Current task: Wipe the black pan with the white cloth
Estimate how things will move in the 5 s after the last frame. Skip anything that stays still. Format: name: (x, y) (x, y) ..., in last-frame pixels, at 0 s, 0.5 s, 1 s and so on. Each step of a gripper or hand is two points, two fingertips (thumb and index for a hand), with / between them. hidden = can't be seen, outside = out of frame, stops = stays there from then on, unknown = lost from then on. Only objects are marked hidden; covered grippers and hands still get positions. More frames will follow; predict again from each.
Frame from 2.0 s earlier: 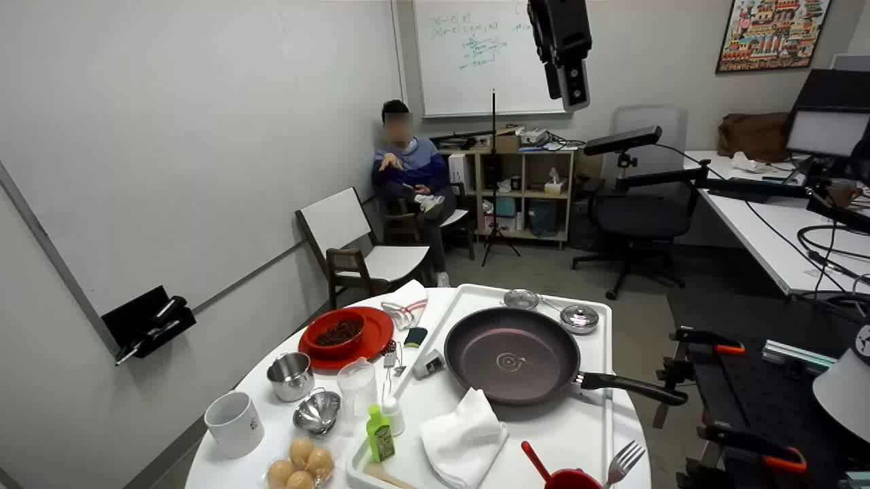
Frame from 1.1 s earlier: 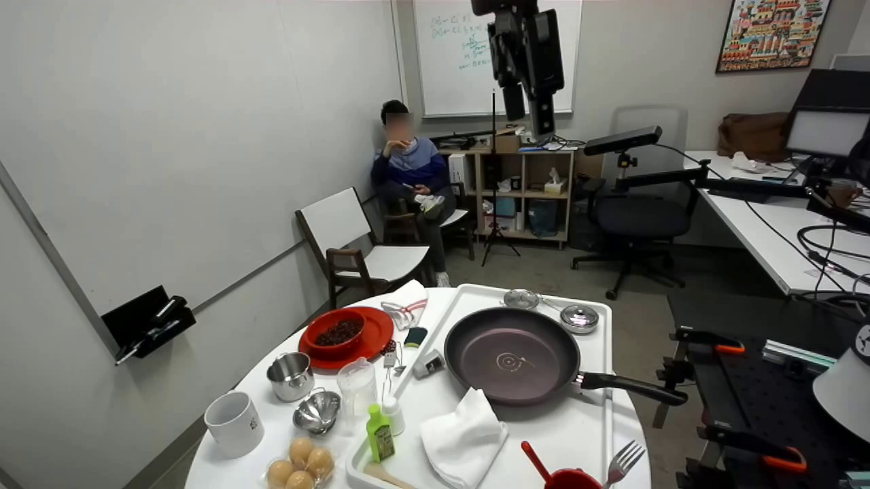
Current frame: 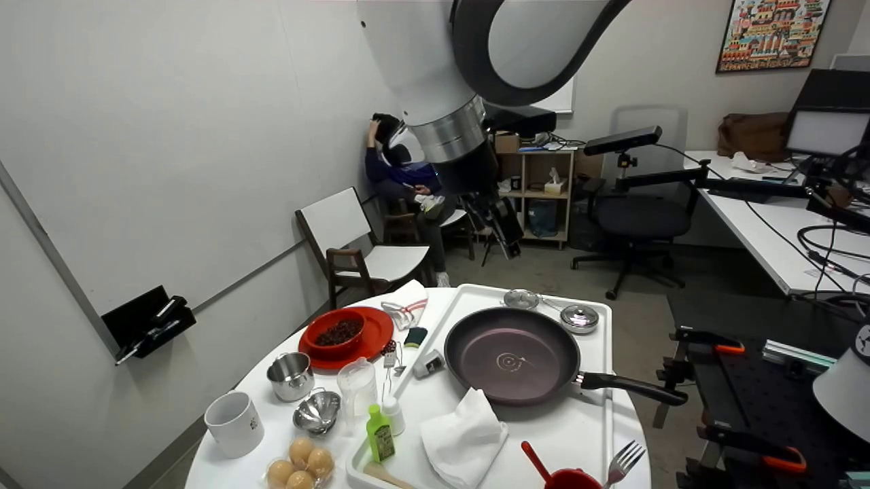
human hand on the left: (377, 130)/(379, 121) (377, 130)/(378, 121) (378, 130)/(381, 121) outside outside outside (390, 141)/(394, 132) (390, 141)/(394, 132) (390, 141)/(394, 132) (390, 141)/(394, 132) (394, 145)/(401, 141)
gripper: (481, 226)/(510, 253) (481, 225)/(510, 252) (480, 244)/(511, 269) (451, 284)/(484, 310) (434, 311)/(461, 345) (429, 319)/(456, 354) (420, 331)/(447, 367) (433, 360)/(459, 397) (454, 381)/(477, 418) (441, 399)/(468, 431) (444, 400)/(472, 432)

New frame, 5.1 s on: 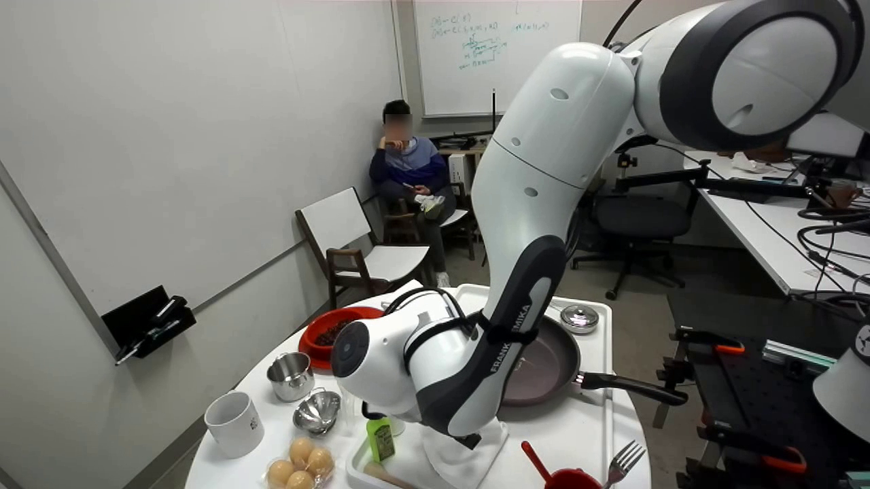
white cloth: (464, 440) (464, 440) (464, 440) (464, 440) (461, 443) (456, 440) (457, 442) (457, 442) (454, 426) (452, 391) (469, 363)
human hand on the left: (394, 145)/(402, 143) (396, 146)/(404, 144) (397, 147)/(406, 145) (394, 159)/(408, 158) (393, 164)/(409, 162) (393, 165)/(408, 163) (394, 161)/(408, 158) (393, 146)/(401, 142) stops
gripper: (444, 401)/(473, 433) (440, 406)/(469, 439) (431, 402)/(459, 435) (433, 406)/(460, 440) (431, 426)/(459, 459) (436, 434)/(449, 451) (445, 442)/(447, 444) (445, 442)/(446, 444) (440, 427)/(442, 429) (435, 391)/(436, 393) (454, 358)/(455, 360)

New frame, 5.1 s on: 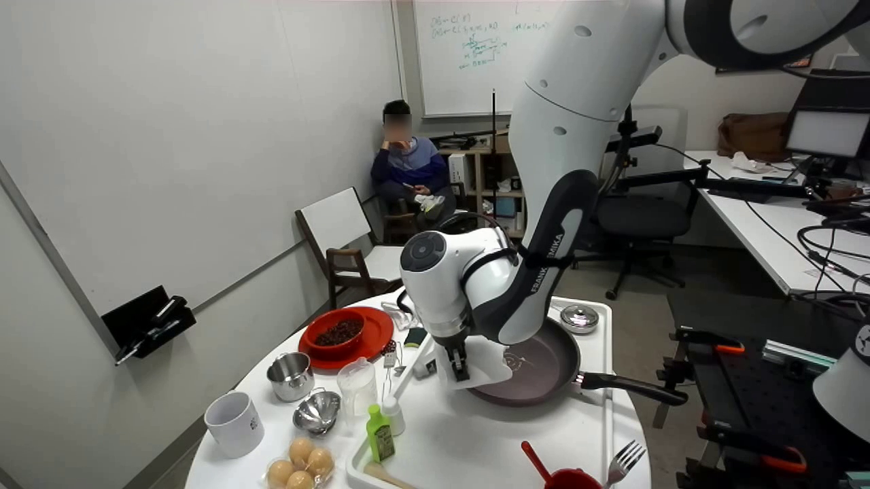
white cloth: (472, 360) (491, 350) (502, 347) (501, 354) (499, 357) (503, 355) (508, 352) (514, 347) (522, 341) (521, 338) (512, 344)
gripper: (458, 356)/(458, 358) (481, 344)/(481, 346) (494, 339)/(494, 341) (491, 347)/(491, 349) (490, 347)/(490, 349) (493, 345)/(493, 346) (499, 342)/(499, 343) (511, 331)/(511, 332) (519, 328)/(519, 329) (520, 325)/(519, 326) (509, 336)/(508, 338)

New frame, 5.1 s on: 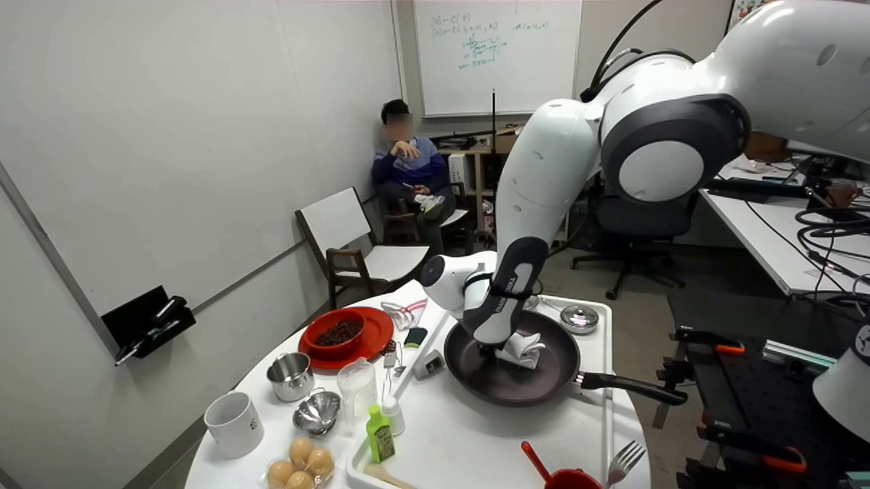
white cloth: (511, 345) (506, 350) (497, 359) (492, 365) (492, 368) (495, 367) (508, 359) (517, 352) (519, 349) (520, 344) (521, 338)
human hand on the left: (404, 156)/(417, 155) (394, 164)/(408, 160) (390, 152)/(397, 145) (385, 143)/(390, 135) stops
human hand on the right: (416, 186)/(413, 190) (416, 186)/(413, 190) (416, 186)/(413, 190) (416, 186)/(413, 190) (416, 186)/(413, 190) (416, 186)/(413, 190) (416, 186)/(413, 190) (416, 178)/(411, 182) (415, 166)/(407, 170) stops
gripper: (507, 337)/(507, 339) (501, 342)/(500, 343) (491, 349)/(490, 351) (482, 359)/(482, 360) (482, 360)/(481, 362) (485, 360)/(484, 362) (498, 353)/(497, 355) (511, 340)/(510, 342) (512, 339)/(511, 340) (513, 336)/(512, 337) (514, 332)/(514, 333)

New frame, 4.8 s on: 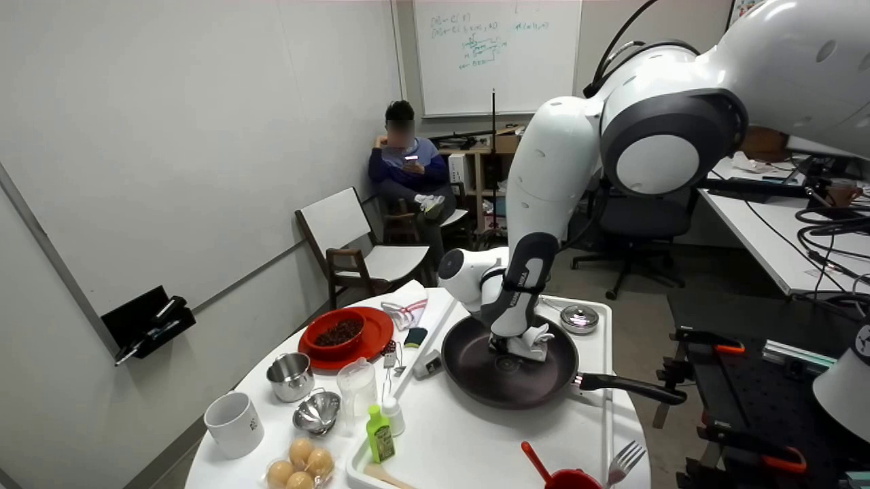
white cloth: (521, 338) (519, 340) (516, 345) (517, 353) (516, 362) (511, 369) (508, 374) (502, 377) (492, 379) (485, 375) (481, 365)
human hand on the left: (383, 143)/(387, 136) (384, 143)/(388, 136) (387, 145)/(391, 138) (394, 149)/(403, 146) (391, 146)/(401, 147) stops
gripper: (514, 332)/(514, 333) (514, 333)/(513, 335) (506, 342)/(506, 344) (508, 354)/(509, 355) (508, 361)/(509, 363) (502, 369)/(503, 371) (500, 370)/(501, 372) (491, 384)/(491, 385) (479, 391)/(480, 392) (471, 381)/(472, 382) (467, 369)/(467, 371)

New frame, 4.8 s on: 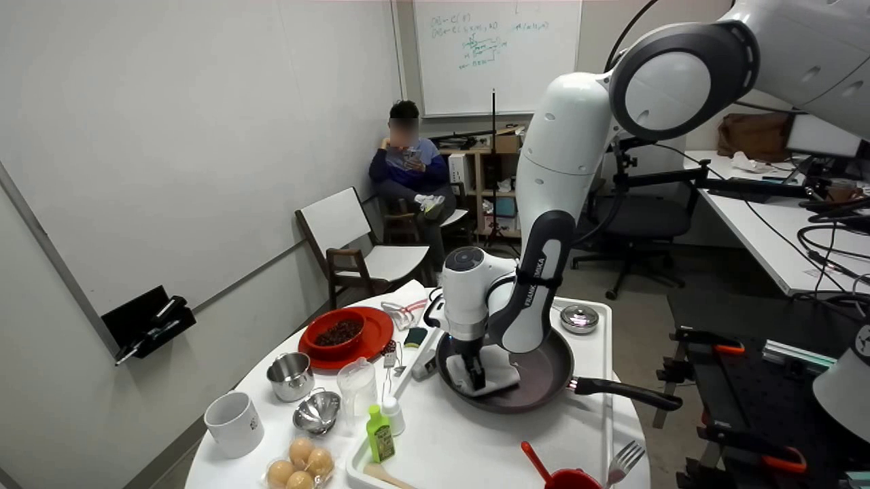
white cloth: (481, 369) (481, 358) (485, 349) (489, 347) (494, 341) (499, 336) (504, 344) (507, 355) (508, 366) (506, 375) (506, 380)
human hand on the left: (389, 145)/(396, 145) (389, 145)/(396, 145) (389, 145)/(396, 145) (389, 145)/(396, 145) (388, 145)/(394, 143) (387, 143)/(392, 139) (378, 133)/(383, 127) (382, 132)/(387, 123) (386, 134)/(391, 123) (385, 133)/(391, 123) (390, 139)/(396, 129)
gripper: (467, 374)/(468, 375) (468, 360)/(469, 362) (472, 349)/(473, 350) (477, 346)/(478, 347) (484, 337)/(484, 339) (488, 333)/(489, 335) (491, 345)/(491, 347) (494, 359)/(495, 361) (494, 371)/(495, 372) (491, 381)/(492, 383) (489, 394)/(490, 395)

